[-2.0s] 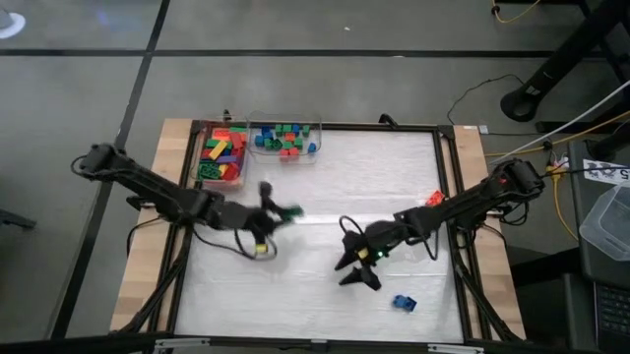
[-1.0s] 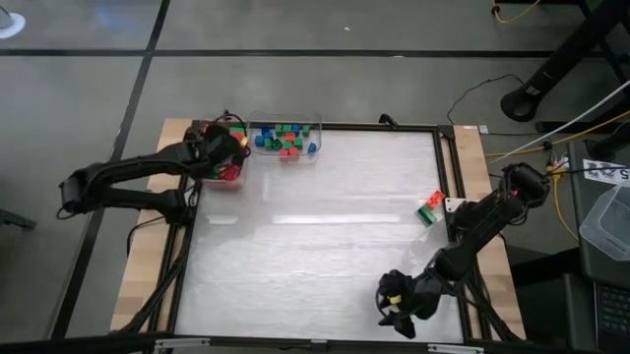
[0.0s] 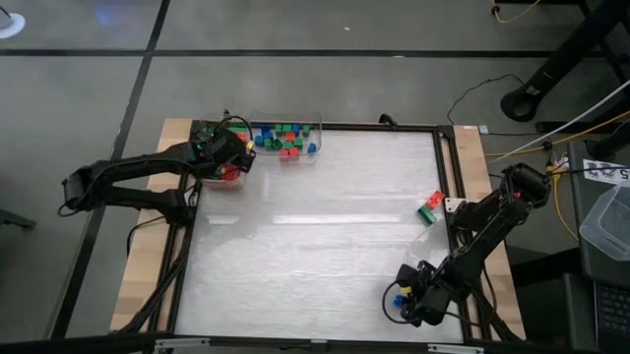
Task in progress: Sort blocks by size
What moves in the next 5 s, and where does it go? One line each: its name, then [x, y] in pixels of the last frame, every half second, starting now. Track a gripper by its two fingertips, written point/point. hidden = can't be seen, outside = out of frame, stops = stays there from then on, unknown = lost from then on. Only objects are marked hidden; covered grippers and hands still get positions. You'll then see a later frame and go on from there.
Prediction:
small blue block: [400, 301] hidden hidden hidden hidden [324, 140] [310, 133] [298, 129] [302, 142] [305, 152] [305, 152]
robot's left gripper: [228, 143]/[240, 148] [228, 143]/[240, 148] [228, 143]/[240, 148] [228, 143]/[240, 148] [232, 146]/[243, 151] [236, 150]/[247, 156] stops
robot's right gripper: [400, 306]/[405, 292] [397, 306]/[403, 293] [393, 302]/[399, 289] [384, 292]/[388, 284] [346, 241]/[350, 234] [312, 154]/[317, 149] [310, 128]/[315, 124] [292, 129]/[301, 122] [290, 136]/[298, 128] [317, 206]/[320, 196] [376, 293]/[376, 278]

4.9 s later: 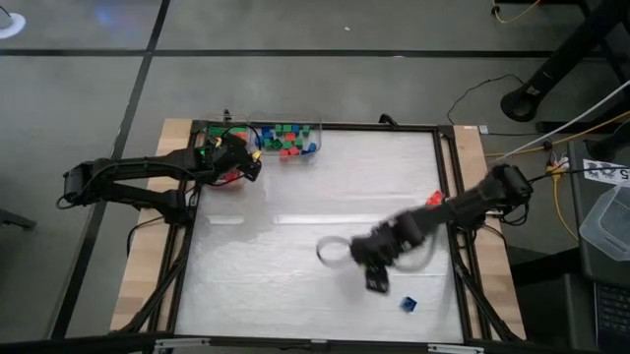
small blue block: [408, 304] hidden hidden hidden hidden hidden [329, 239] [315, 182] [308, 138] [304, 148] [301, 158]
robot's left gripper: [241, 147]/[251, 154] [240, 148]/[250, 154] [240, 148]/[250, 154] [240, 148]/[250, 154] [240, 148]/[250, 154] [240, 148]/[250, 154] [240, 148]/[251, 154] [247, 163]/[256, 171] [253, 181]/[262, 189] [271, 201]/[279, 211] [296, 224]/[300, 236]
robot's right gripper: [365, 277]/[367, 263] [393, 311]/[398, 295] [405, 313]/[415, 300] [405, 310]/[415, 298] [403, 307]/[412, 295] [402, 312]/[409, 302] [353, 272]/[359, 264] [294, 189]/[299, 182] [304, 133]/[310, 128] [302, 140]/[311, 131] [360, 180]/[369, 171]

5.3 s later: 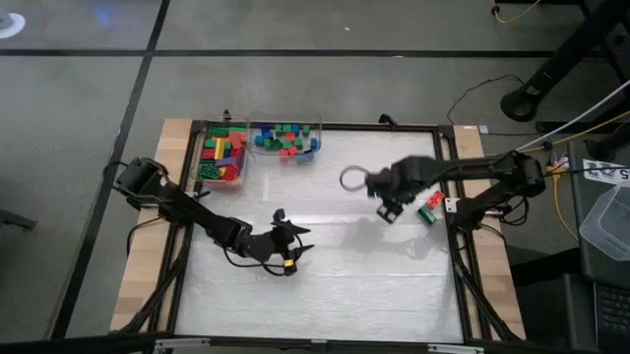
green toy brick: [426, 214] hidden hidden hidden hidden hidden hidden [404, 228] hidden hidden hidden
robot's left gripper: [310, 232]/[314, 245] [311, 235]/[314, 248] [312, 235]/[315, 248] [312, 235]/[315, 248] [312, 235]/[315, 248] [311, 235]/[314, 248] [311, 237]/[314, 250] [311, 237]/[313, 250] [310, 237]/[314, 249] [311, 236]/[316, 245] [321, 215]/[327, 222]
robot's right gripper: [394, 204]/[403, 192] [420, 223]/[430, 212] [422, 229]/[432, 218] [423, 222]/[433, 216] [418, 213]/[430, 210] [419, 210]/[430, 208] [409, 222]/[420, 220] [402, 224]/[411, 223] [345, 222]/[351, 220] [332, 208]/[337, 205] [327, 206]/[331, 202]

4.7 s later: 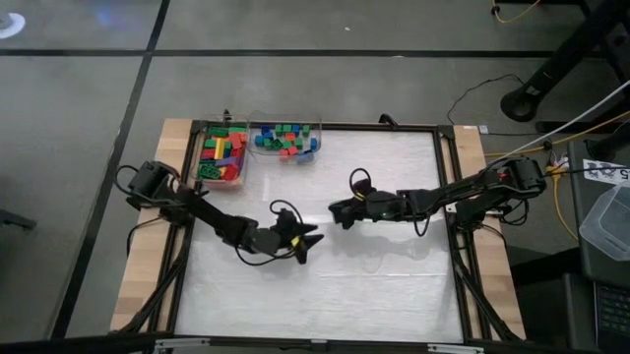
green toy brick: hidden hidden [333, 202] [332, 201] [331, 201] [331, 201] [326, 205] [265, 165] hidden hidden hidden
robot's left gripper: [318, 229]/[323, 237] [324, 211]/[329, 218] [326, 209]/[332, 216] [326, 205]/[332, 212] [330, 202]/[337, 208] [331, 206]/[334, 209] [326, 207]/[329, 211] [266, 168]/[270, 171] [217, 150]/[223, 152] [212, 149]/[218, 150] [214, 144]/[225, 148]
robot's right gripper: [329, 207]/[334, 203] [325, 205]/[330, 200] [324, 204]/[328, 199] [324, 203]/[328, 198] [324, 202]/[328, 197] [324, 201]/[328, 196] [324, 201]/[329, 191] [354, 187]/[362, 176] [369, 190]/[379, 181] [376, 197]/[386, 188] [378, 202]/[387, 192]

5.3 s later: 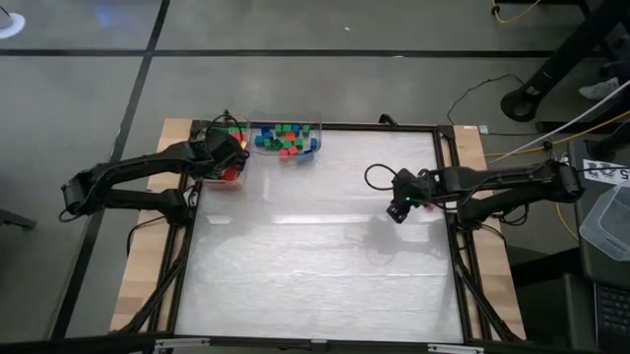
red toy brick: [433, 202] hidden hidden [433, 202] [433, 202] [433, 202] [418, 202] [395, 204] [388, 206] stops
robot's right gripper: [390, 202]/[400, 192] [416, 203]/[431, 198] [416, 209]/[430, 204] [425, 201]/[439, 195] [433, 198]/[442, 193] [436, 201]/[442, 198] [422, 205]/[428, 202] [384, 207]/[390, 204] [373, 207]/[378, 202] [376, 205]/[380, 199] [375, 196]/[378, 190]

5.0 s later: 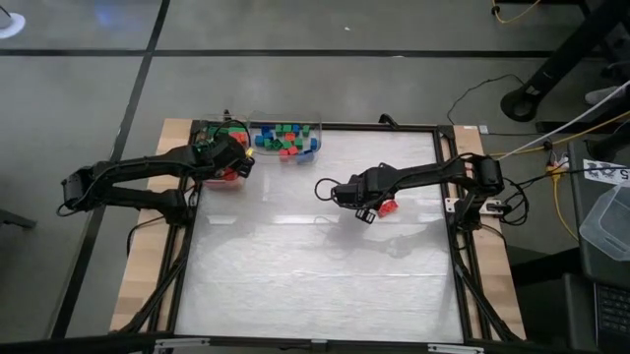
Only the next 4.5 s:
red toy brick: [387, 207] [387, 207] [387, 207] [361, 205] [320, 200] [310, 198] stops
robot's left gripper: [228, 149]/[239, 154] [228, 149]/[239, 154] [228, 149]/[239, 154] [233, 153]/[244, 159] [270, 185]/[278, 191] [295, 194]/[302, 198] [302, 192]/[309, 194] [303, 193]/[310, 195] stops
robot's right gripper: [375, 196]/[378, 190] [388, 212]/[388, 196] [393, 213]/[390, 198] [378, 220]/[378, 213] [316, 210]/[317, 202] [307, 203]/[308, 195] stops

